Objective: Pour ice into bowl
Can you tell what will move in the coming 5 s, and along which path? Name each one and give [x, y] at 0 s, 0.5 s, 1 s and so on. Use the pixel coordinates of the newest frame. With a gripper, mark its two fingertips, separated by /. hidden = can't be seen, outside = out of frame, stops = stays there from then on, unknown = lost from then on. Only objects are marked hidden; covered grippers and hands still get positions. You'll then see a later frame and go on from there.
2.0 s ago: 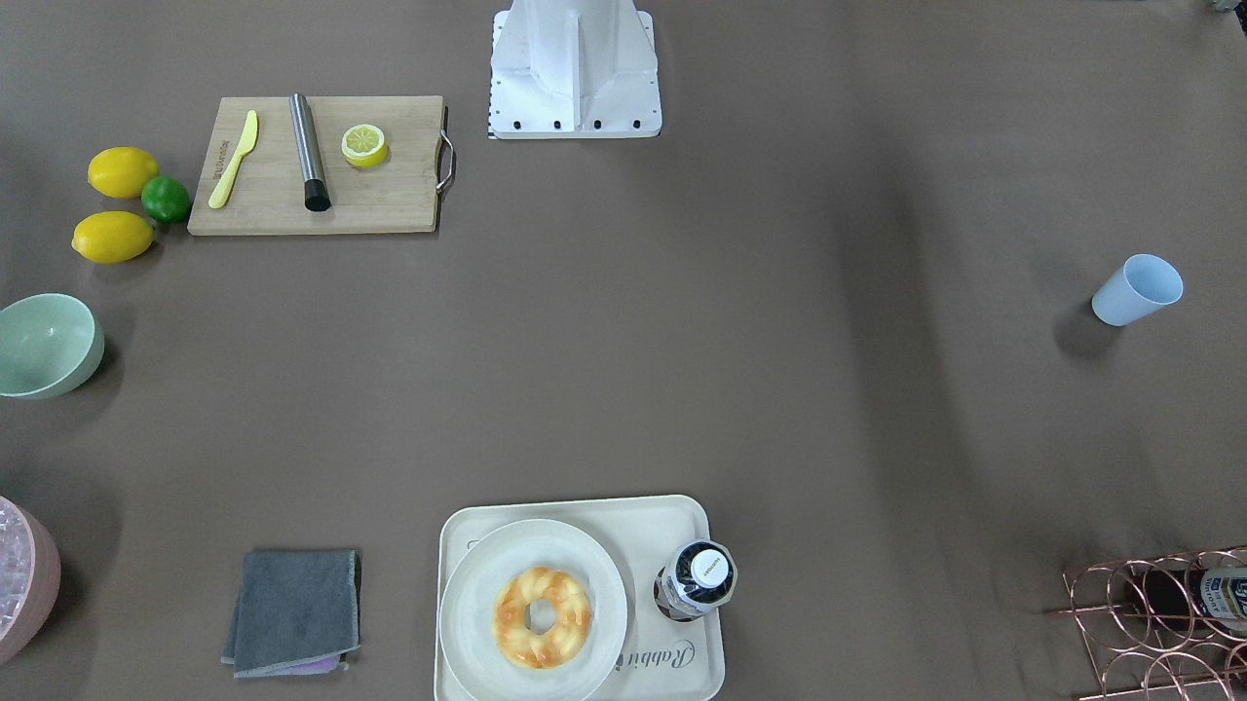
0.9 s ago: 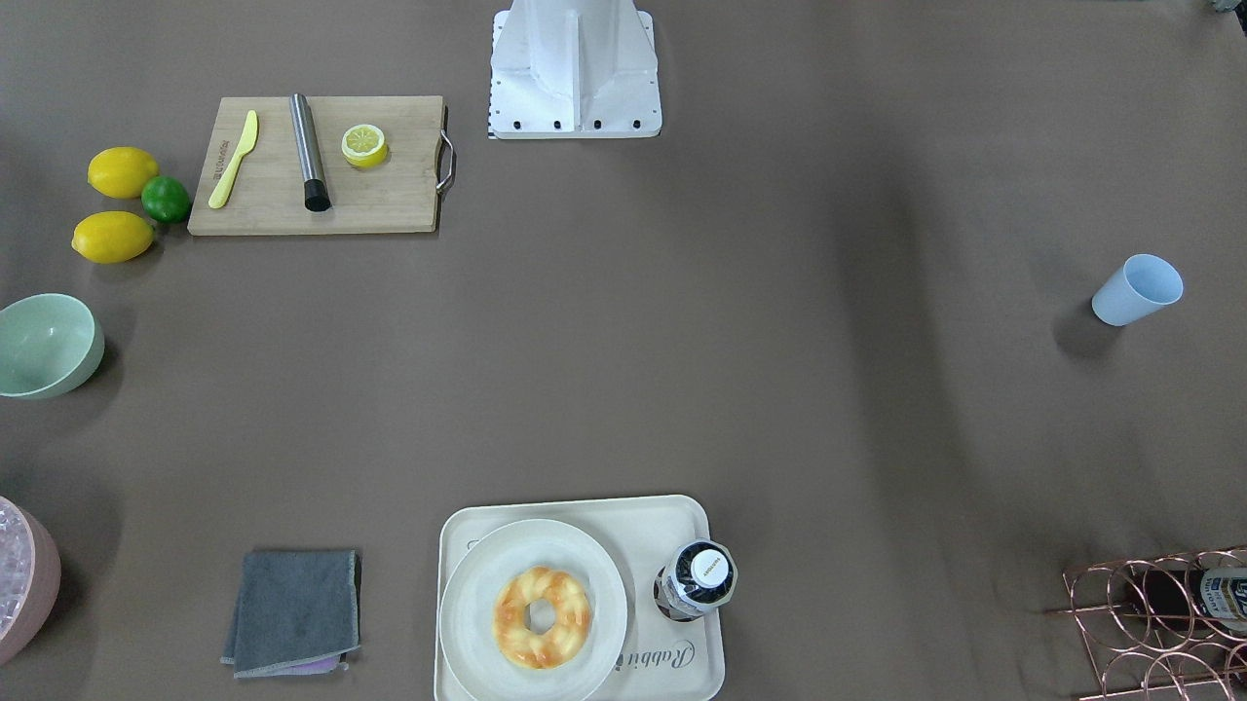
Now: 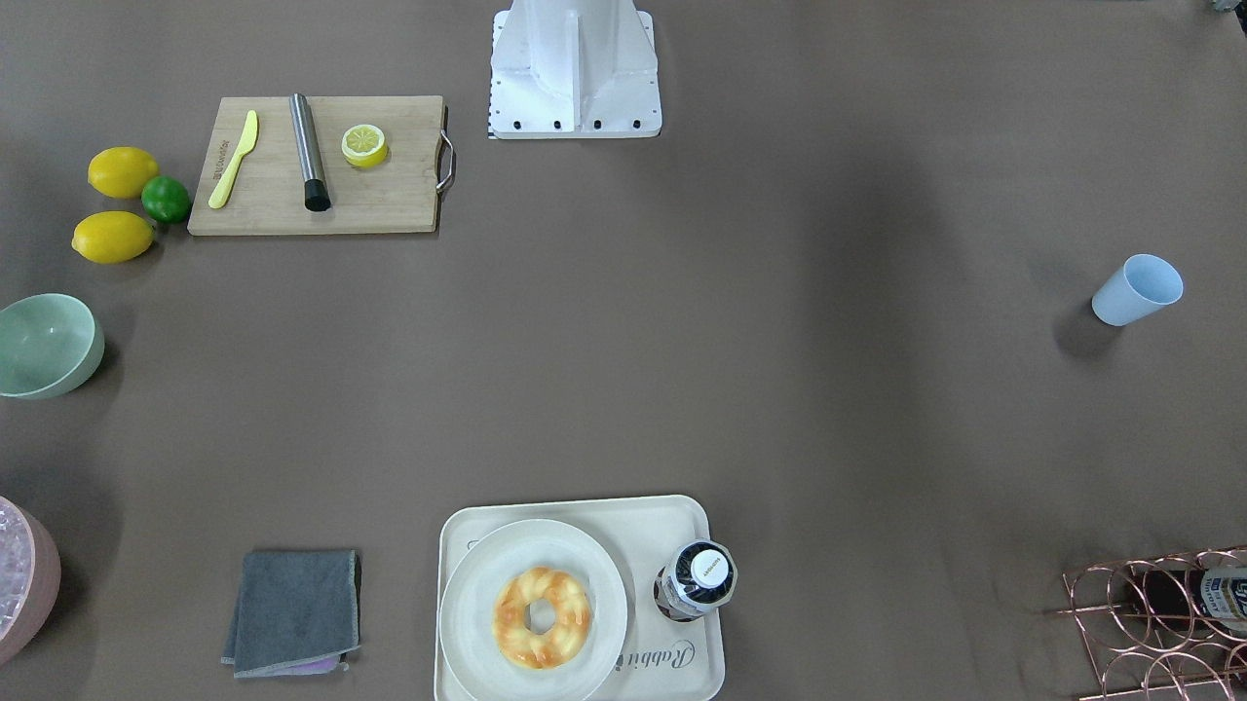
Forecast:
green bowl: [45, 347] [45, 347] [45, 347] [45, 347] [45, 347] [50, 350] [56, 354] [65, 359] [104, 370] [144, 381] [291, 370]
robot's left gripper: outside outside [1236, 270]/[1213, 329] [1143, 266]/[1126, 328] [1093, 256]/[1081, 319] [1120, 266]/[1109, 329] [1126, 268]/[1117, 330] [1129, 263]/[1121, 325] [1127, 255]/[1119, 315] [1132, 255]/[1124, 310] [1150, 248]/[1143, 304]
robot's right gripper: outside outside outside [5, 369]/outside [30, 363]/outside [19, 366]/outside [11, 369]/[7, 370] [15, 366]/[11, 367] [13, 367]/[8, 368] [76, 389]/[70, 390] [218, 404]/[213, 405]

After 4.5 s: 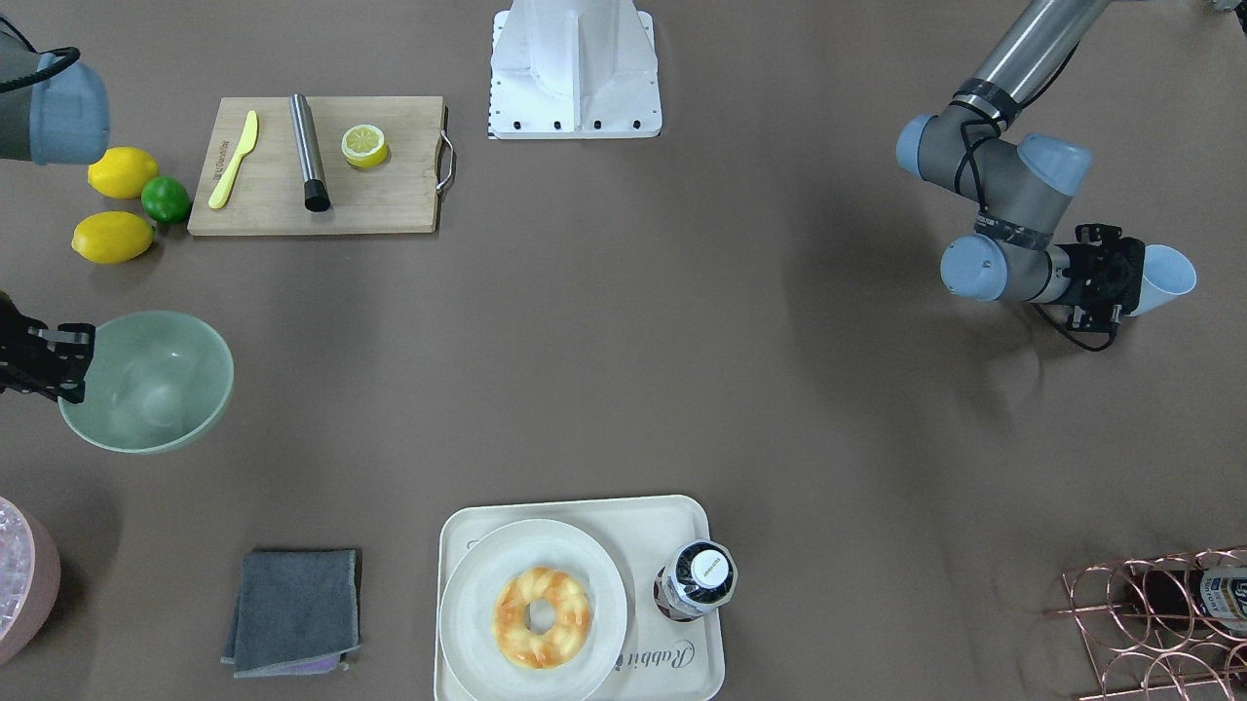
green bowl: [146, 382] [301, 369] [456, 356] [605, 343] [686, 322] [751, 308] [753, 317] [754, 326] stops
light blue cup: [1153, 282] [1161, 280] [1168, 278] [1175, 276] [1177, 274] [1179, 272] [1182, 271] [1185, 270] [1188, 268] stops
robot's left gripper: [1132, 255]/[1125, 309] [1151, 247]/[1145, 304] [1158, 244]/[1152, 301] [1168, 249]/[1163, 307] [1168, 245]/[1162, 303] [1168, 241]/[1161, 297] [1177, 239]/[1174, 297] [1172, 240]/[1181, 297] [1172, 238]/[1187, 292] [1176, 241]/[1191, 292] [1183, 245]/[1195, 290]
robot's right gripper: [83, 391]/[78, 392] [230, 404]/[224, 405] [395, 372]/[390, 372] [548, 338]/[543, 338] [658, 317]/[654, 317] [716, 298]/[712, 298] [720, 312]/[717, 313] [713, 322]/[709, 322] [721, 334]/[697, 337] [731, 346]/[669, 353] [619, 376]/[540, 396]

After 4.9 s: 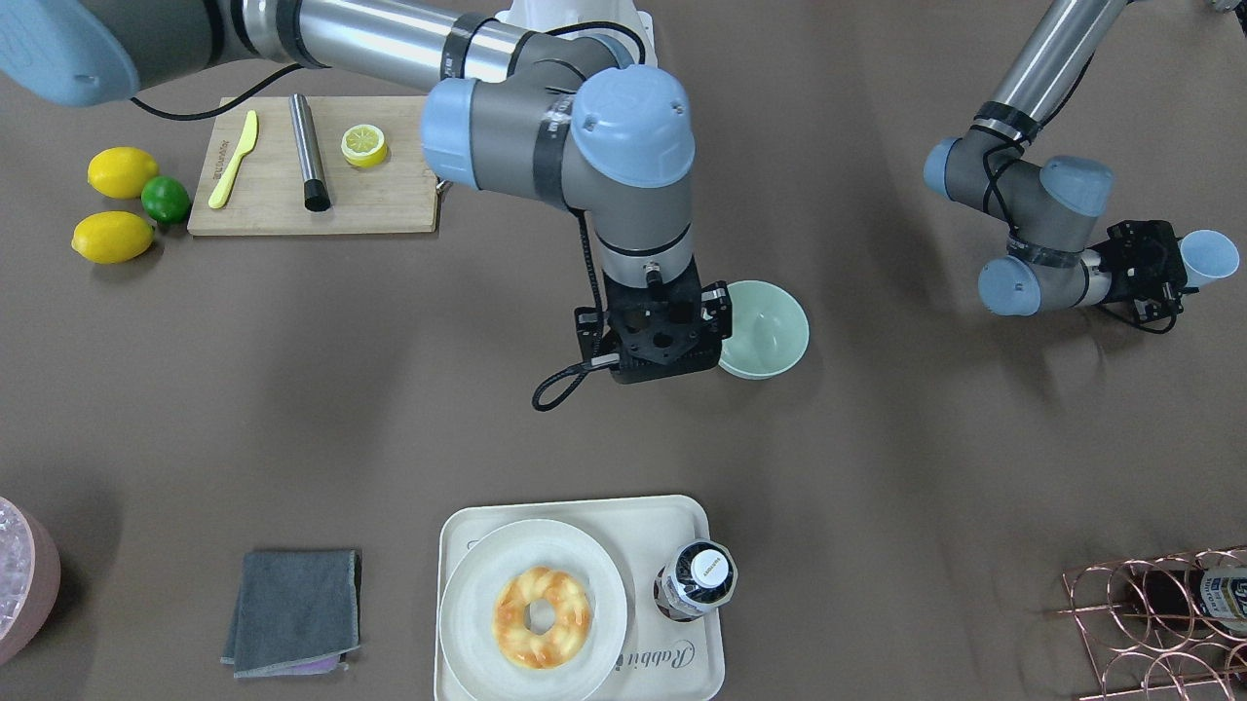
light blue cup: [1194, 265] [1194, 270] [1193, 276] [1108, 273] [1011, 269] [914, 265] [833, 265] [761, 273] [725, 297] [738, 316] [752, 335]
robot's left gripper: [1182, 245]/[1195, 289] [1187, 255]/[1196, 303] [1169, 255]/[1174, 308] [1077, 264]/[1076, 318] [957, 258]/[950, 312] [862, 248]/[854, 297] [796, 248]/[785, 293] [744, 267]/[735, 309] [716, 279]/[709, 318] [716, 294]/[716, 332] [745, 321]/[752, 358]
robot's right gripper: [643, 370]/[565, 388] [391, 405]/[306, 432] [97, 421]/[3, 450] outside outside outside outside outside outside stops

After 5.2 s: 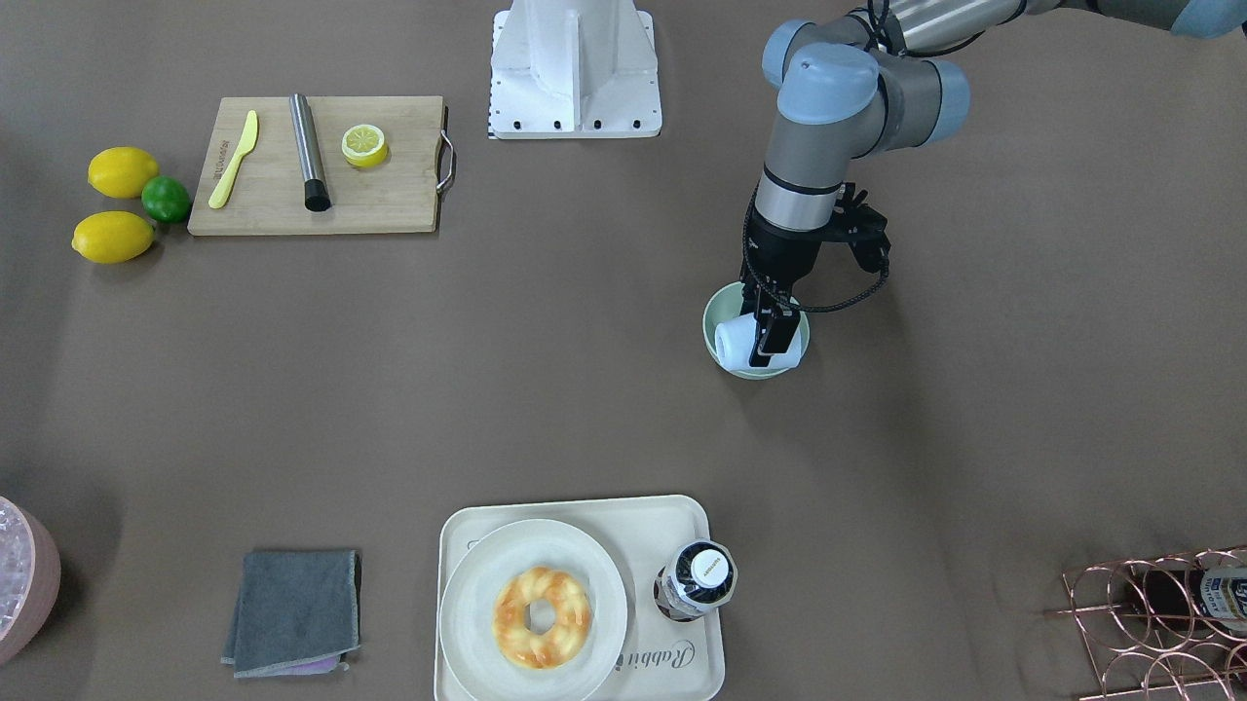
light blue cup: [758, 343] [753, 346] [749, 348] [751, 348] [754, 347] [756, 344] [756, 339] [808, 337] [963, 342] [1119, 347] [1210, 338]
robot's left gripper: [745, 329]/[756, 366] [732, 334]/[749, 371] [723, 332]/[743, 366] [716, 327]/[738, 360] [729, 333]/[758, 362] [734, 338]/[768, 365] [732, 338]/[772, 362] [767, 328]/[803, 356] [1005, 348]/[1051, 387] [1207, 322]/outside outside

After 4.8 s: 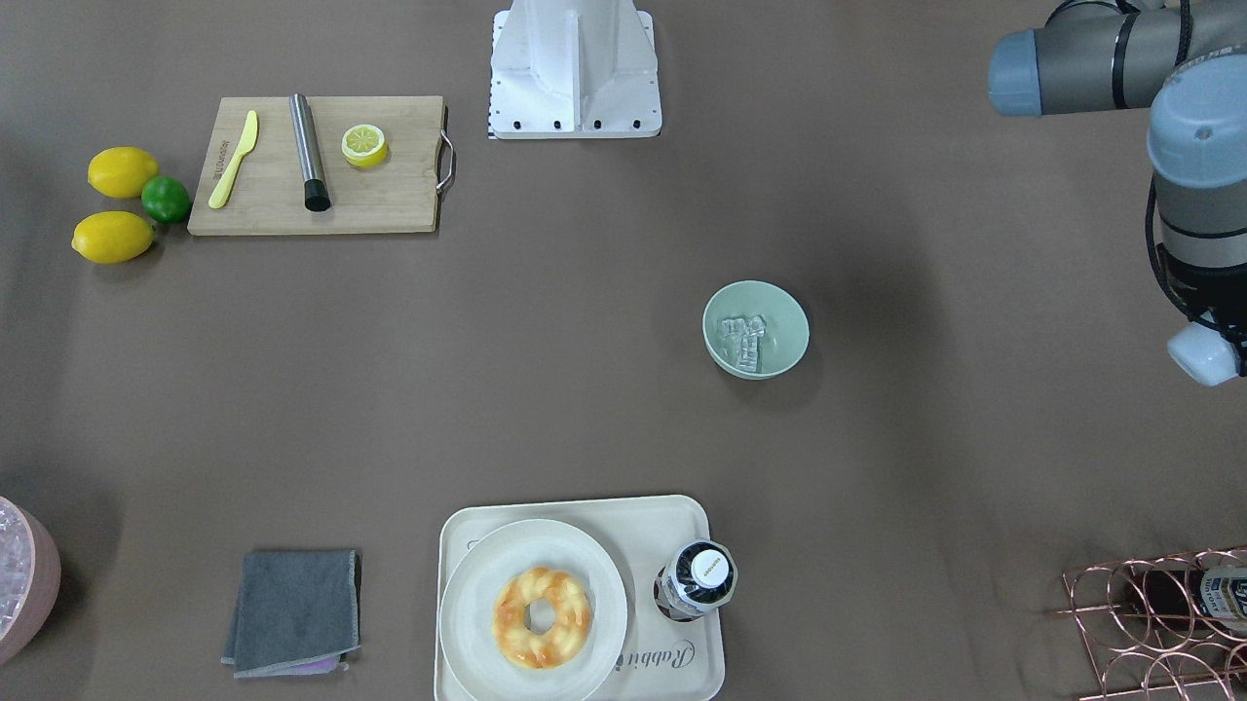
light blue cup: [1212, 350] [1207, 320] [1203, 290] [1190, 290] [1178, 294] stops
robot's left gripper: outside [1240, 278]/outside [1195, 268]/[1203, 313] [1181, 273]/[1189, 317] [1163, 270]/[1173, 330] [1139, 246]/[1147, 308] [1142, 221]/[1136, 289] outside/[1241, 303] outside outside outside
robot's right gripper: outside outside outside outside outside outside outside outside [183, 400]/[88, 386] [470, 368]/[386, 359] [649, 331]/[573, 332]

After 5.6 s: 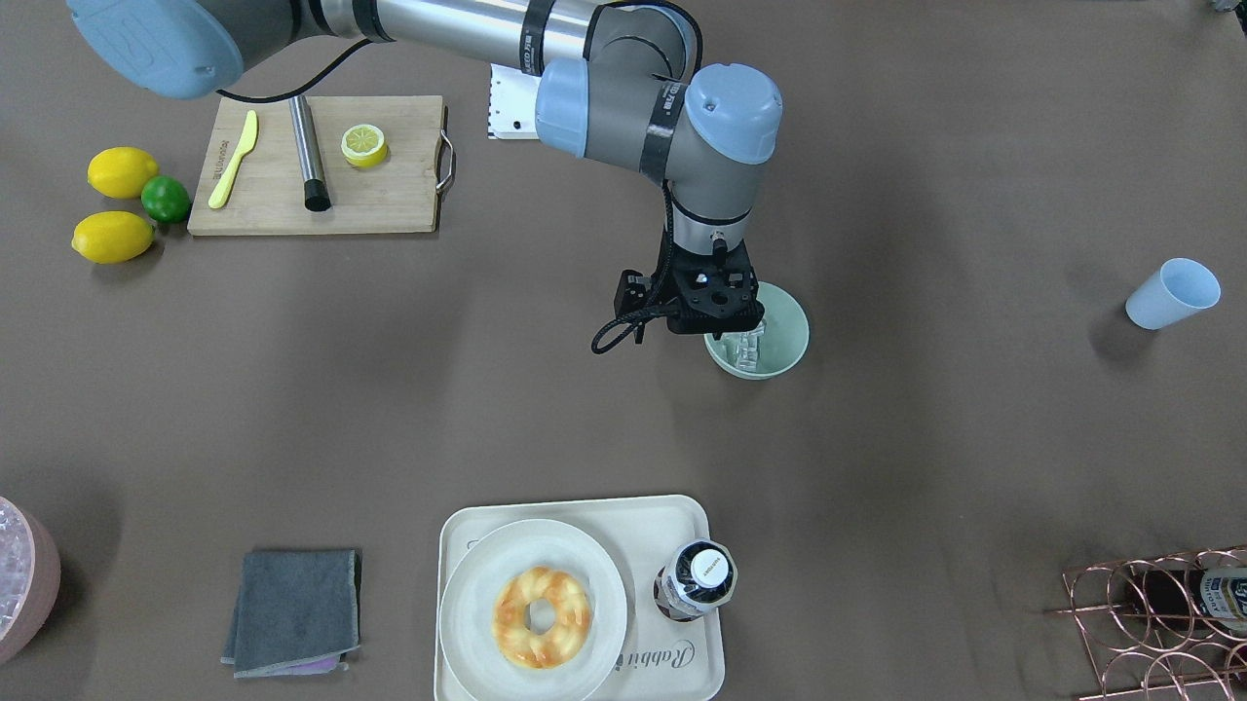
green bowl: [756, 329] [754, 330] [752, 330] [746, 332] [685, 349] [624, 366] [451, 379] [222, 390] hidden hidden hidden
clear ice cubes: [742, 341] [741, 341] [740, 342] [734, 344] [676, 360] [618, 376] [459, 388] [249, 397] hidden hidden hidden
robot's right gripper: [725, 329]/[655, 334] [730, 330]/[665, 338] [722, 336]/[666, 343] [700, 343]/[694, 344] [696, 357]/[692, 358] [595, 383]/[591, 384] [393, 412]/[389, 413] [170, 431]/[166, 433] outside outside outside

